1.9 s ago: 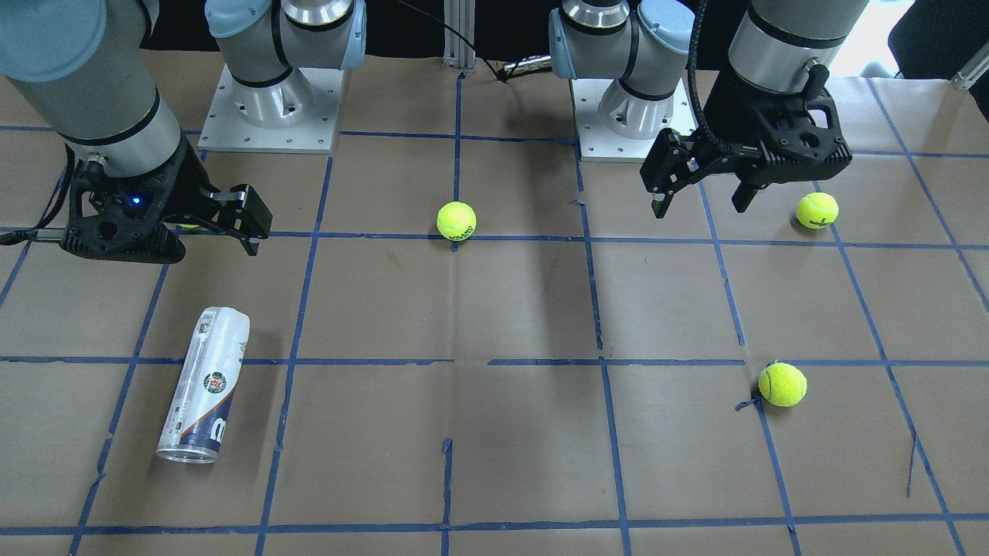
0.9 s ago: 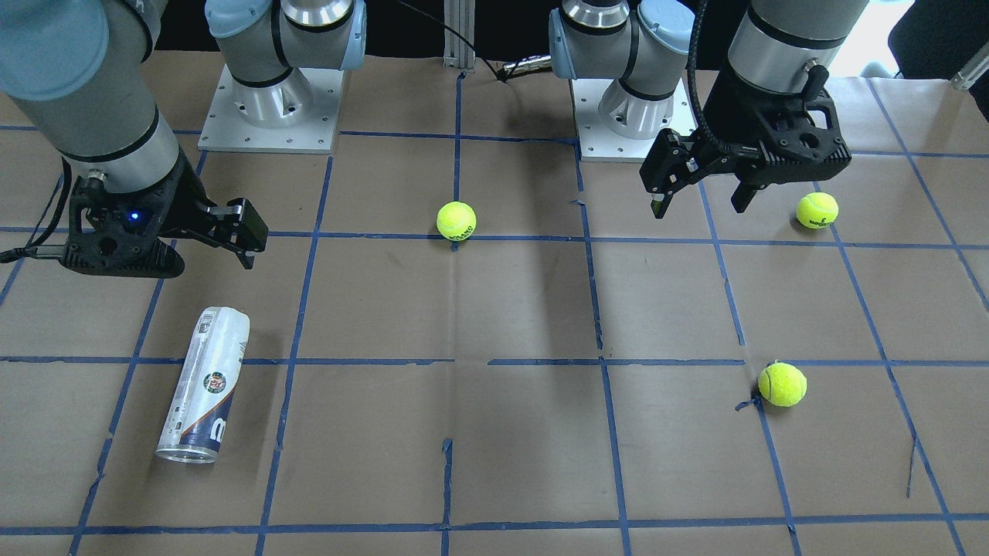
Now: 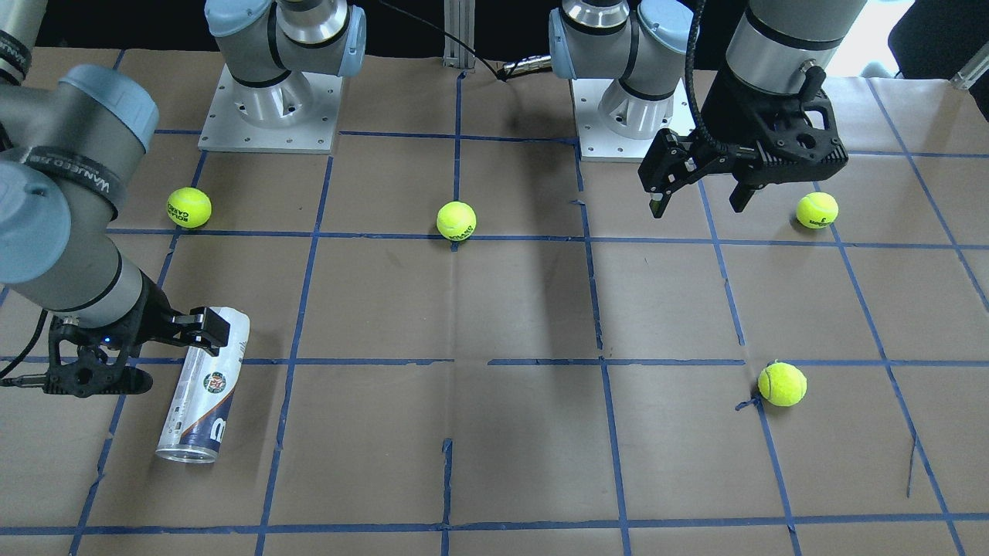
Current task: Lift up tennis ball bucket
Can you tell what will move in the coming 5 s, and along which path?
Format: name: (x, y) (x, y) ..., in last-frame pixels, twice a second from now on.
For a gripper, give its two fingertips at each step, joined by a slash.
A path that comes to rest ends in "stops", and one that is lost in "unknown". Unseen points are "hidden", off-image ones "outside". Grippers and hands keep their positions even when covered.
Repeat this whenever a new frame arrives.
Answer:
clear tennis ball can with white and blue label: (204, 385) (204, 385) (205, 385) (208, 385) (212, 386) (229, 396) (269, 412) (351, 428) (430, 432) (438, 438) (444, 443)
robot's right gripper: (216, 351)/(143, 352) (219, 377)/(152, 378) (227, 389)/(163, 390) (238, 402)/(176, 403) (238, 404)/(183, 406) (228, 411)/(191, 413) (296, 420)/(254, 437) (382, 428)/(351, 462) (461, 423)/(449, 461) (473, 431)/(470, 468) (469, 426)/(467, 464)

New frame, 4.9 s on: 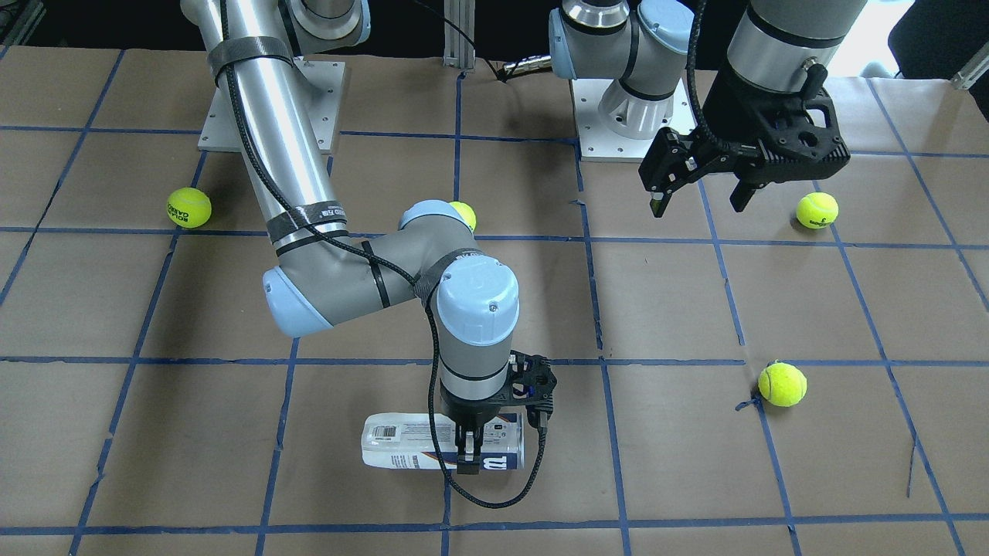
clear tennis ball can with white and blue label: (443, 442) (445, 449) (447, 457) (447, 454) (447, 450) (447, 449) (447, 449) (447, 443) (448, 436) (452, 427) (489, 427)
robot's left gripper: (731, 208)/(657, 213) (735, 211)/(662, 216) (726, 236)/(657, 240) (658, 312)/(599, 309) (602, 391)/(552, 387) (563, 430)/(517, 425) (529, 442)/(487, 435) (503, 434)/(470, 428) (474, 423)/(468, 423) (473, 400)/(471, 400) (486, 403)/(482, 403)
robot's right gripper: (470, 428)/(468, 465) (468, 421)/(467, 468) (473, 420)/(470, 479) (452, 401)/(442, 464) (347, 365)/(300, 430) (278, 329)/(196, 374) (270, 273)/(185, 284) (266, 267)/(181, 271) stops

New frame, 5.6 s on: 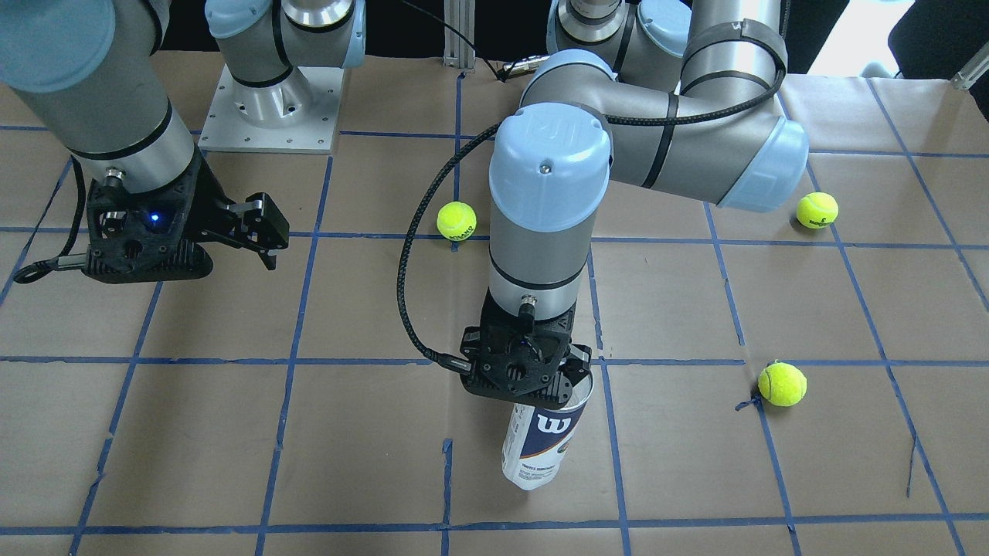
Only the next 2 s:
robot's left gripper: (523, 395)/(519, 394) (527, 407)/(523, 406) (528, 407)/(522, 405) (555, 407)/(502, 393) (628, 329)/(546, 315)

